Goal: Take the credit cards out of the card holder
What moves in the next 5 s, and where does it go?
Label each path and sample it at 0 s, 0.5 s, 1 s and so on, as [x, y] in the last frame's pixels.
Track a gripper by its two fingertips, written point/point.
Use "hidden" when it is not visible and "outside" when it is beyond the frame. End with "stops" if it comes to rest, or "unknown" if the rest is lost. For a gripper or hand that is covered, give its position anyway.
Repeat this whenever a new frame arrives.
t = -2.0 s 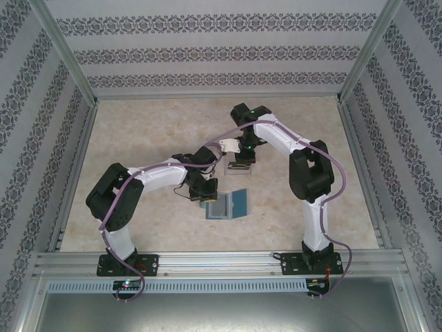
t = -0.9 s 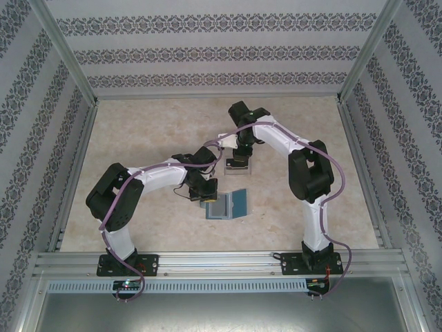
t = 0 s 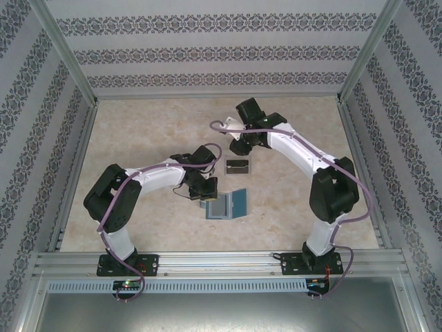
robot's left gripper: [214, 198]/[214, 198] [210, 195]/[210, 195] [204, 200]/[205, 200] [204, 202]/[204, 202] [204, 202]/[204, 202] [204, 201]/[204, 201] [204, 201]/[204, 201] [204, 200]/[204, 200] [208, 193]/[208, 193] [220, 197]/[220, 197] [218, 203]/[219, 203]
robot's right gripper: [234, 149]/[238, 143] [235, 174]/[238, 175] [217, 196]/[221, 197] [212, 200]/[219, 201] [216, 203]/[228, 204] [215, 204]/[231, 205] [219, 204]/[231, 204] [222, 203]/[233, 203] [231, 202]/[239, 202] [240, 203]/[247, 203] [242, 203]/[252, 202]

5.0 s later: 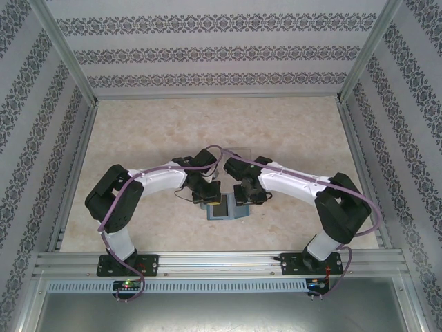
robot's right gripper: [242, 203]/[252, 202] [230, 196]/[236, 196] [222, 201]/[227, 203] [221, 202]/[227, 203] [225, 202]/[231, 204] [224, 201]/[228, 202] [224, 202]/[226, 203] [224, 201]/[231, 202] stops

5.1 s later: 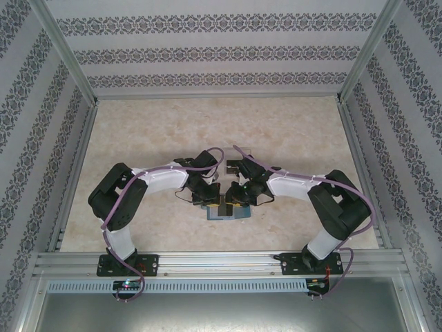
black credit card: [225, 205] [226, 204] [233, 203] [236, 203] [235, 203] [234, 203] [236, 197] [239, 184] [240, 173] [239, 167] [239, 162]
robot's left gripper: [218, 205]/[218, 205] [218, 205]/[218, 205] [218, 205]/[218, 205] [218, 205]/[218, 205] [218, 205]/[218, 205] [218, 205]/[218, 205] [216, 201]/[218, 200] [208, 195]/[211, 195] [199, 197]/[202, 197] [195, 199]/[199, 198] [193, 199]/[197, 198]
robot's right gripper: [227, 202]/[231, 204] [229, 198]/[230, 198] [237, 197]/[237, 197] [239, 196]/[240, 196] [235, 200]/[239, 201] [237, 200]/[238, 200] [238, 195]/[239, 195] [241, 184]/[241, 183] [244, 172]/[244, 172] [242, 158]/[242, 157] [240, 153]/[240, 153]

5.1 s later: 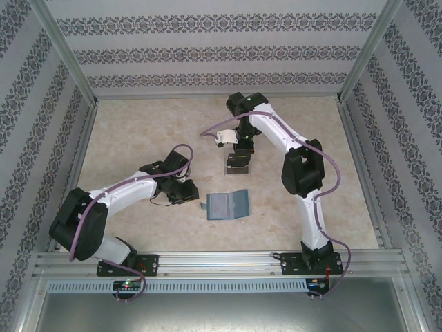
robot's left gripper: [193, 199]/[197, 198] [192, 198]/[196, 197] [193, 197]/[197, 196] [199, 191]/[203, 190] [206, 188]/[209, 187] [212, 194]/[214, 194] [207, 204]/[207, 204] [204, 208]/[204, 208] stops
robot's right gripper: [240, 155]/[240, 154] [239, 162]/[239, 160] [239, 159]/[239, 156] [233, 156]/[235, 152] [227, 166]/[230, 165] [227, 185]/[230, 186] [219, 196]/[223, 197] [215, 202]/[222, 204] [215, 203]/[226, 204] [217, 204]/[231, 204] [216, 205]/[232, 205]

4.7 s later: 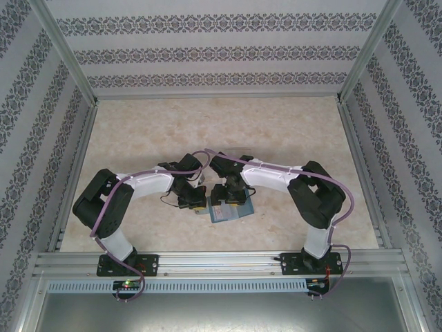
robot's left gripper: [204, 208]/[204, 208] [204, 208]/[205, 208] [204, 208]/[205, 208] [204, 208]/[204, 208] [205, 207]/[205, 207] [205, 207]/[205, 207] [205, 206]/[205, 206] [208, 202]/[208, 202] [212, 205]/[212, 205] [217, 203]/[217, 203] [219, 206]/[219, 206]
robot's right gripper: [217, 205]/[232, 205] [217, 205]/[232, 205] [223, 205]/[231, 205] [226, 203]/[232, 202] [233, 200]/[239, 200] [239, 199]/[241, 199] [245, 198]/[246, 198] [244, 194]/[248, 194] [229, 199]/[232, 199] [234, 204]/[237, 205] [232, 200]/[236, 201]

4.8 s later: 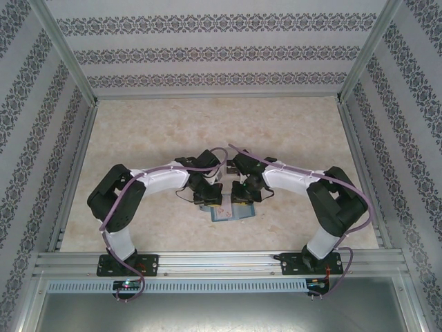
pale pink floral credit card: [224, 207] [224, 207] [226, 207] [228, 207] [229, 207] [228, 207] [227, 206] [227, 206] [227, 206] [234, 205] [240, 204]
robot's right gripper: [235, 203]/[239, 203] [226, 200]/[230, 201] [227, 202]/[232, 203] [230, 201]/[235, 202] [231, 200]/[238, 202] [229, 203]/[235, 205] [232, 204]/[234, 204] [231, 203]/[233, 203] [232, 203]/[232, 203] [243, 200]/[243, 200] [243, 200]/[244, 200]

